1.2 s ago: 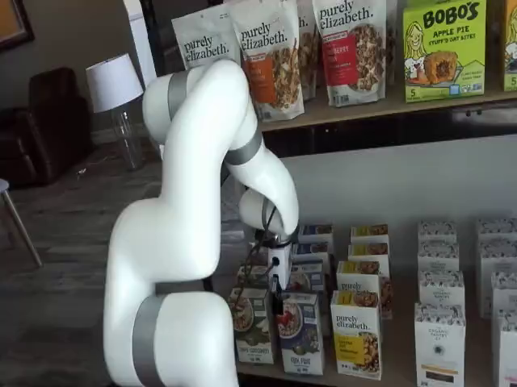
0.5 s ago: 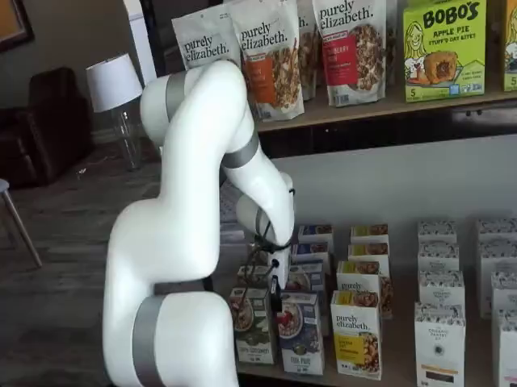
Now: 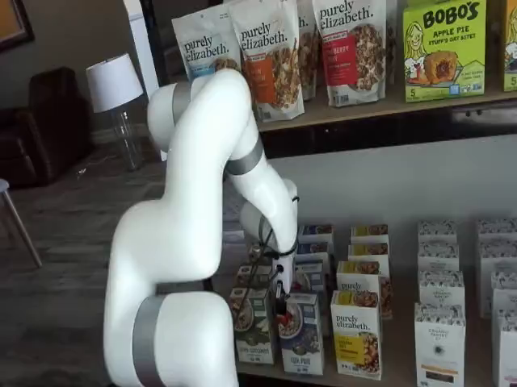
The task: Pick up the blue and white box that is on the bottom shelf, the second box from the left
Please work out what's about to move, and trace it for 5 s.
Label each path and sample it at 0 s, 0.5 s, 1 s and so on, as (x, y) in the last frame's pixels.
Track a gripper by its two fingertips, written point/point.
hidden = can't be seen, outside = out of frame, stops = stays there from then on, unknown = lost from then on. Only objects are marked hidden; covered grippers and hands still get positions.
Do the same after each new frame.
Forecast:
gripper: (281, 311)/(287, 284) (286, 310)/(292, 284) (289, 311)/(295, 285) (293, 314)/(298, 289) (295, 319)/(299, 295) (294, 322)/(299, 298) (295, 320)/(299, 302) (295, 319)/(299, 304) (295, 318)/(298, 305) (294, 317)/(297, 306) (288, 317)/(291, 306)

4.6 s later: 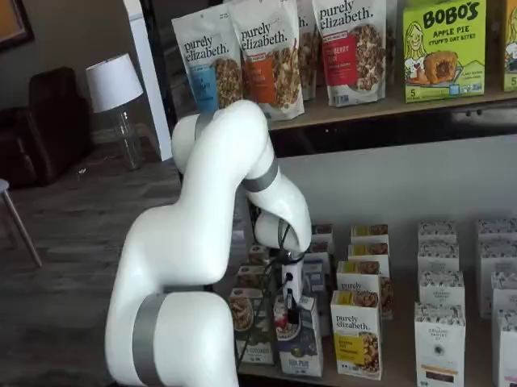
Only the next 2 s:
blue and white Flax Plus box: (298, 335) (290, 338) (282, 340) (274, 342) (264, 324)
gripper: (294, 317)/(296, 306) (286, 318)/(289, 306) (277, 324)/(281, 311) (267, 323)/(271, 310) (255, 304)/(259, 291)

